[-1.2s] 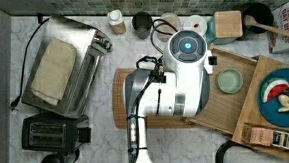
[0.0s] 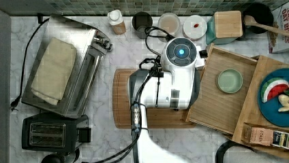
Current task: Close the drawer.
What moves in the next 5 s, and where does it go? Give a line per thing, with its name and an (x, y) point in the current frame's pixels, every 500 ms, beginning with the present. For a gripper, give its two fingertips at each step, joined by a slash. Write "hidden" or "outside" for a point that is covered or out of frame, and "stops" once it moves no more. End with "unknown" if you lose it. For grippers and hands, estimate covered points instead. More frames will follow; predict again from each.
wooden drawer with black handle: (220, 90) (220, 90) (220, 90) (220, 90) (220, 90) (220, 90) (226, 91) (240, 96) (253, 100) (264, 104) (264, 104)
gripper: (172, 71)/(169, 69) (170, 75)/(167, 73) (168, 72)/(164, 71) (170, 71)/(167, 70) (177, 72)/(173, 71) (181, 69)/(177, 67) (192, 72)/(189, 71) (209, 77)/(206, 76) (229, 84)/(225, 83) (234, 85)/(230, 84) (234, 85)/(230, 84)

